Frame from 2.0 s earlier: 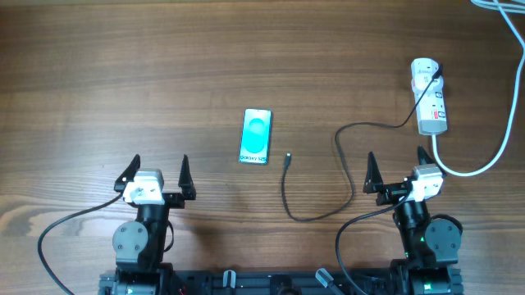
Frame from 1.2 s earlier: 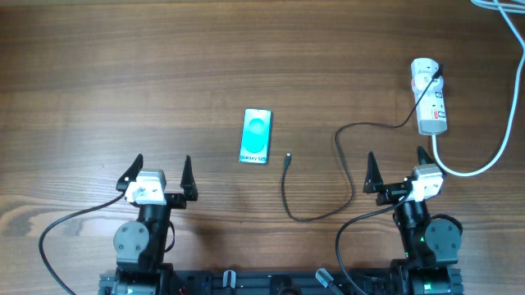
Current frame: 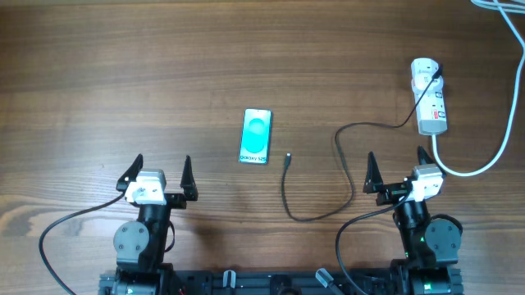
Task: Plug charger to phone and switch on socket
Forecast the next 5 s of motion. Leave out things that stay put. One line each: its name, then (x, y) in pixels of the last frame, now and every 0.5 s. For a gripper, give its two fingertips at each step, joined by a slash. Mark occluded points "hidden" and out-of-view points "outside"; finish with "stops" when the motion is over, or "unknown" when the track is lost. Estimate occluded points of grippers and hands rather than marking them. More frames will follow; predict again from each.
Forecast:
robot's left gripper: (143, 156)/(187, 157) (143, 156)/(187, 157) (143, 156)/(187, 157) (143, 156)/(187, 157) (174, 145)/(217, 170) (163, 110)/(209, 131) (194, 78)/(230, 88) (197, 91)/(232, 99) (213, 93)/(248, 94) (235, 111)/(275, 111) (239, 128)/(276, 129)

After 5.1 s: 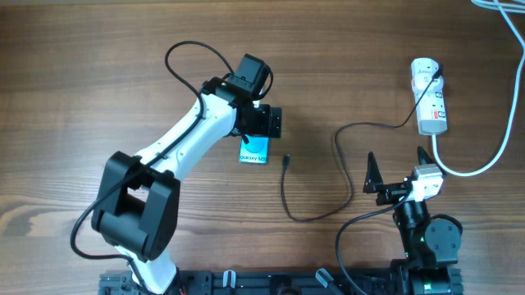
turquoise-screen smartphone: (255, 136) (255, 136) (255, 136) (255, 136) (255, 136) (255, 136) (255, 136) (255, 136) (254, 140) (258, 133) (263, 105)
robot's left gripper: (239, 129)/(276, 130) (242, 125)/(279, 126) (230, 121)/(270, 120) (239, 116)/(278, 116) (238, 133)/(274, 133) (242, 132)/(278, 133) (237, 131)/(273, 132) (241, 134)/(270, 134) (243, 137)/(268, 137) (247, 137)/(272, 131) (264, 104)/(270, 79)

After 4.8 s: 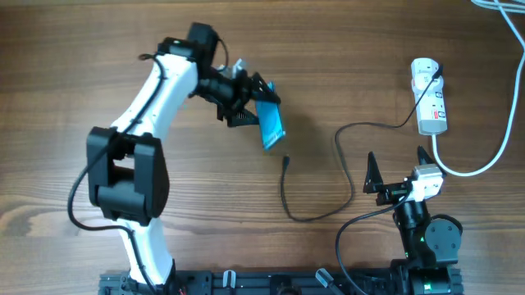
turquoise-screen smartphone: (269, 116) (253, 87) (248, 86) stops
robot's left gripper: (262, 120)/(279, 102) (250, 94)/(250, 65) stops
robot's right gripper: (371, 153)/(417, 148) (371, 153)/(417, 148) (371, 153)/(417, 148) (371, 153)/(417, 148) (371, 153)/(417, 148) (371, 153)/(417, 148) (371, 153)/(417, 148) (371, 153)/(417, 148) (371, 153)/(417, 148) (358, 159)/(398, 146) (347, 185)/(370, 152)

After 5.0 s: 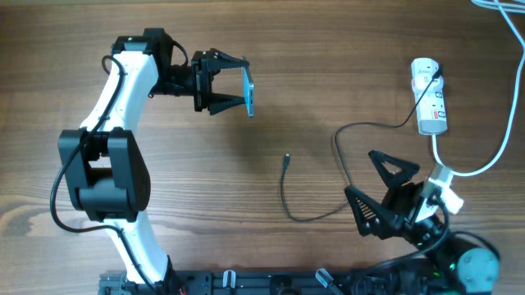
turquoise-screen smartphone: (249, 88) (254, 90) (257, 91) hidden hidden hidden hidden hidden (276, 93) stops
robot's left gripper: (247, 97)/(247, 66) (255, 101)/(256, 70) (257, 100)/(258, 71) (267, 105)/(270, 76) (268, 106)/(271, 76) (270, 108)/(274, 78) (271, 108)/(274, 78) (270, 114)/(274, 68) (271, 102)/(273, 80) (272, 96)/(272, 86) (271, 98)/(273, 84)
robot's right gripper: (347, 185)/(370, 152) (327, 147)/(336, 119) (262, 132)/(307, 117) (251, 101)/(287, 99) (257, 98)/(283, 98) (260, 98)/(276, 98) (268, 95)/(275, 95) (270, 96)/(272, 96) (278, 95)/(279, 97) (273, 93)/(273, 95) (274, 92)/(274, 94)

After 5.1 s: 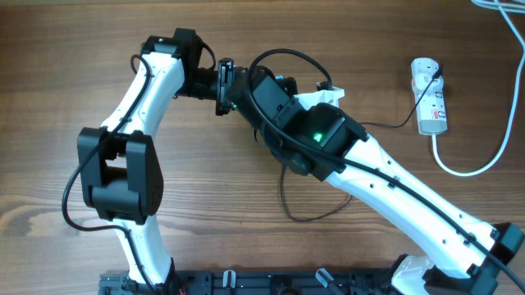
turquoise-screen smartphone: (276, 93) hidden hidden (229, 103) (208, 118) (204, 123) (206, 123) (206, 123) (206, 123) (206, 123) (223, 105)
robot's left gripper: (271, 98)/(273, 85) (272, 90)/(272, 90) (262, 86)/(262, 86) (225, 99)/(226, 99) (200, 112)/(201, 112) (196, 114)/(197, 114) (200, 114)/(201, 114) (200, 114)/(200, 114) (200, 114)/(200, 114) (200, 114)/(200, 114) (206, 110)/(207, 109)
robot's right gripper: (274, 92)/(274, 94) (274, 90)/(274, 94) (293, 80)/(314, 120) (323, 118)/(369, 134) (283, 154)/(323, 158) (286, 170)/(300, 171) (284, 170)/(294, 172) (283, 170)/(291, 171) (281, 168)/(288, 169) (284, 169)/(289, 170) (287, 169)/(287, 170)

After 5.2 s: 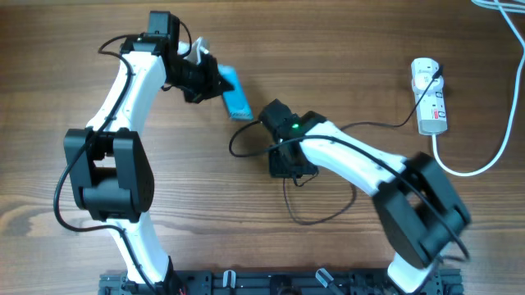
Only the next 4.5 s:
turquoise-screen smartphone: (235, 93) (261, 57) (276, 76) (278, 82) stops
black charging cable: (344, 160) (345, 153) (344, 151) stops
robot's left gripper: (235, 86)/(235, 86) (263, 52)/(263, 52) (280, 71)/(281, 71) (280, 77)/(281, 77) (281, 78)/(281, 78) stops
robot's right gripper: (284, 172)/(285, 172) (284, 158)/(285, 158) (280, 151)/(281, 151) (280, 150)/(280, 150) (280, 148)/(280, 148) (278, 151)/(278, 151) (278, 151)/(279, 150) (278, 150)/(278, 150) (280, 148)/(280, 148) (281, 147)/(281, 147)

